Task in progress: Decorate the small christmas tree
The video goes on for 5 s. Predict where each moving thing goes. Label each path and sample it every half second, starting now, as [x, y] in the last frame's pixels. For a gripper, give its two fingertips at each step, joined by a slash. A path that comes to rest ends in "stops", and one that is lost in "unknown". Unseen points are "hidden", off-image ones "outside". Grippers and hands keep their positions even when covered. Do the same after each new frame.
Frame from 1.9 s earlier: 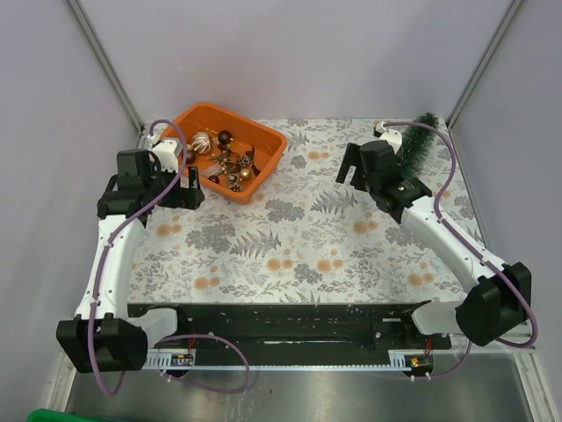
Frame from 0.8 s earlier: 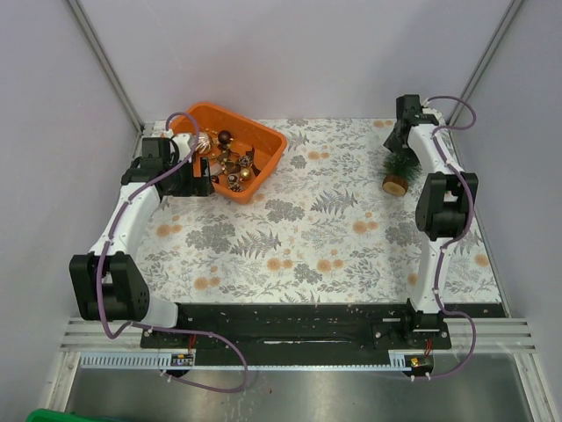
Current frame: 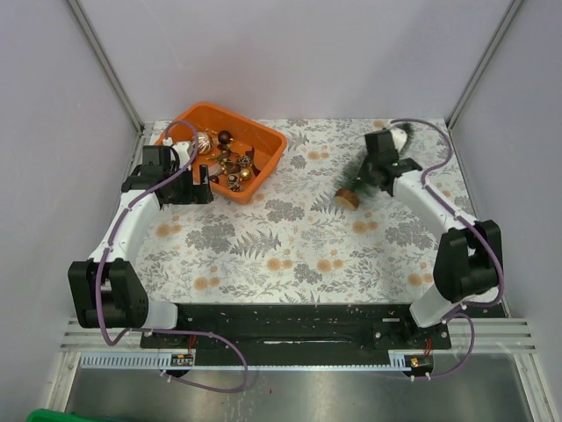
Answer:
small green Christmas tree: [372, 168] [338, 169] [311, 183] [318, 210] [318, 211] [318, 210] [319, 204] [319, 199] [317, 199] [314, 204] [310, 210]
robot's right gripper: [366, 176]/[366, 176] [329, 192]/[329, 192] [313, 208]/[313, 208] [304, 216]/[329, 218] [327, 181]/[352, 190] [335, 191]/[339, 192] [332, 175]/[332, 175] [329, 197]/[329, 197] [324, 197]/[324, 197] [321, 192]/[321, 192] [317, 210]/[317, 210]

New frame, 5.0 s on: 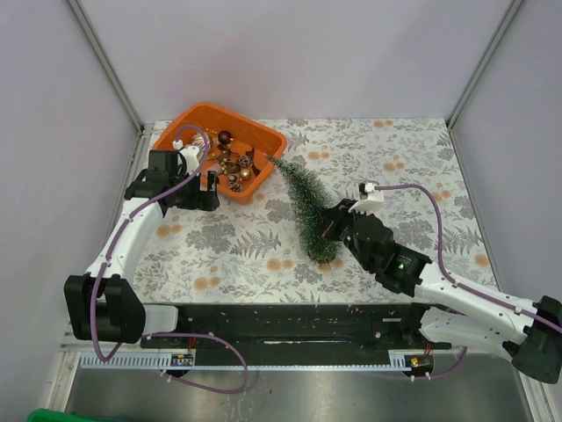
orange bin of ornaments: [221, 151] [221, 151] [221, 151] [221, 151] [221, 151] [222, 152] [223, 156] [225, 161] [226, 164] [226, 165] [227, 173]
wire string lights with clear battery box: [219, 165] [219, 165] [219, 165] [219, 165] hidden hidden hidden hidden [222, 178] hidden hidden
robot's left gripper: [191, 201]/[218, 204] [191, 201]/[218, 204] [191, 202]/[218, 205] [192, 202]/[220, 204] [220, 180]/[247, 187] [244, 178]/[268, 186] [257, 185]/[265, 187] [256, 200]/[278, 203] [213, 161]/[242, 165] [209, 185]/[234, 193] [220, 201]/[243, 211]
robot's right gripper: [317, 210]/[317, 210] [317, 208]/[317, 208] [313, 211]/[313, 211] [307, 217]/[322, 218] [314, 211]/[331, 211] [350, 201]/[368, 199] [357, 198]/[379, 198] [357, 200]/[381, 201] [355, 202]/[379, 203] [353, 203]/[377, 205] [353, 206]/[376, 208]

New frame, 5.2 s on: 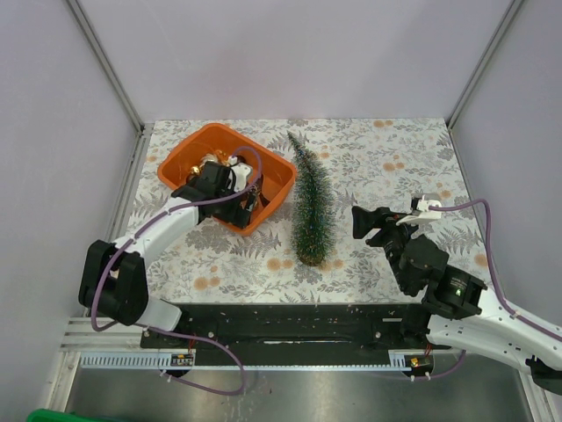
wire string lights with clear battery box: hidden [223, 192] [223, 192] [223, 192] [223, 192] [223, 192] [223, 192] [223, 184] [221, 175] [213, 172] [186, 175]
robot's left gripper: [226, 211]/[249, 222] [198, 133]/[230, 139] [226, 152]/[252, 162] [240, 159]/[262, 172] [241, 160]/[264, 171] [248, 160]/[265, 167] [258, 162]/[258, 162] [249, 150]/[249, 150] [220, 88]/[220, 88] [193, 71]/[194, 71] [154, 42]/[157, 42]
robot's right gripper: [354, 207]/[376, 208] [351, 208]/[374, 209] [350, 209]/[374, 210] [350, 207]/[372, 208] [347, 208]/[369, 209] [346, 210]/[365, 211] [344, 214]/[359, 214] [343, 213]/[356, 213] [348, 212]/[359, 212] stops

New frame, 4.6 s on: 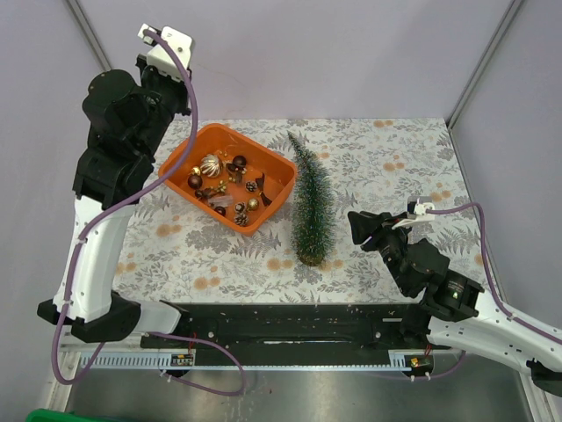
wire string lights with clear battery box: [211, 172] [176, 175] [142, 179] [138, 184] [189, 181] [207, 182] [207, 181] [209, 182] [214, 185] [228, 204] [235, 181]
robot's left gripper: [186, 65]/[187, 65] [131, 24]/[134, 25] outside outside [134, 79]/[138, 81] [132, 85]/[136, 87] [136, 87]/[140, 89] [135, 93]/[139, 95] [141, 99]/[144, 101] [163, 118]/[166, 120] [183, 93]/[183, 93]
robot's right gripper: [349, 212]/[360, 212] [349, 212]/[362, 211] [350, 210]/[363, 209] [339, 195]/[358, 192] [297, 195]/[319, 181] [262, 215]/[278, 195] [240, 246]/[252, 220] [225, 267]/[237, 240] [238, 250]/[239, 248] [287, 189]/[287, 189] [336, 123]/[336, 123]

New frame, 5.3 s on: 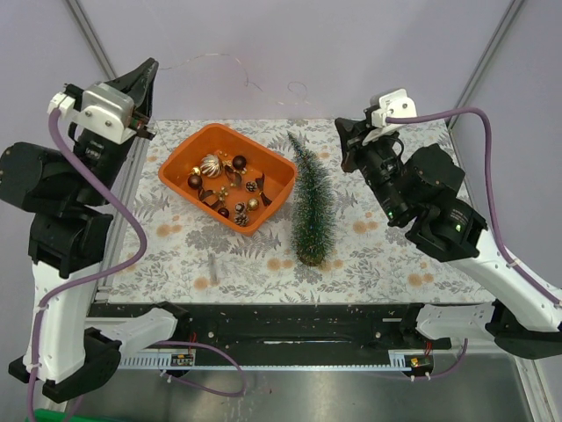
wire string lights with clear battery box: [237, 149] [264, 133] [291, 119] [319, 119] [329, 132] [336, 150] [338, 164] [332, 170] [326, 186] [321, 205] [305, 232]
robot's left gripper: [157, 58]/[157, 58] [194, 83]/[195, 83] [244, 99]/[245, 99] [274, 94]/[274, 94] [266, 95]/[269, 97] [205, 107]/[238, 124] [180, 176]/[209, 191] [189, 185]/[211, 199] [208, 194]/[208, 194] [247, 225]/[247, 225] [253, 228]/[262, 242]
robot's right gripper: [339, 118]/[339, 118] [356, 96]/[356, 96] [389, 72]/[389, 72] [401, 66]/[401, 66] [406, 65]/[406, 65] [420, 70]/[420, 70] [458, 86]/[458, 86] [462, 86]/[462, 86] [463, 87]/[463, 87] stops

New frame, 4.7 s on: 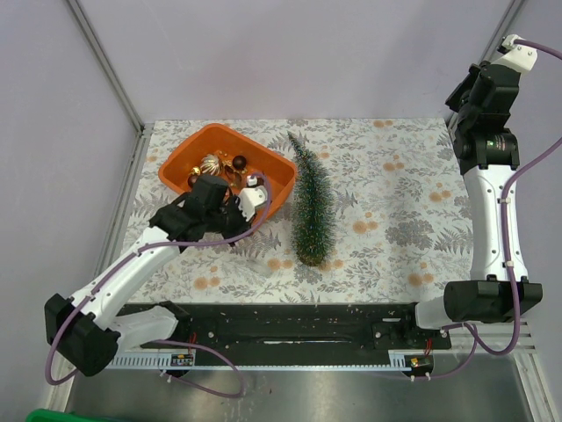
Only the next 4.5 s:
wire string lights with clear battery box: [303, 229] [307, 235] [311, 241] [314, 247] [323, 251] [348, 251] [360, 251] [354, 251] [328, 250] [303, 246]
robot's left gripper: [253, 232]/[253, 233] [249, 221]/[265, 241] [246, 203]/[263, 225] [255, 190]/[268, 222] [317, 212]/[321, 252] [346, 204]/[354, 243] [361, 243]/[362, 259] [353, 253]/[353, 256] [315, 260]/[316, 263] [274, 244]/[275, 247]
robot's right gripper: [467, 86]/[467, 86] [469, 87]/[469, 87] [485, 105]/[485, 105] [507, 159]/[507, 159] [496, 193]/[496, 193] [508, 236]/[508, 236] [512, 249]/[512, 249] [507, 245]/[507, 245] [483, 219]/[483, 219] [425, 158]/[425, 158]

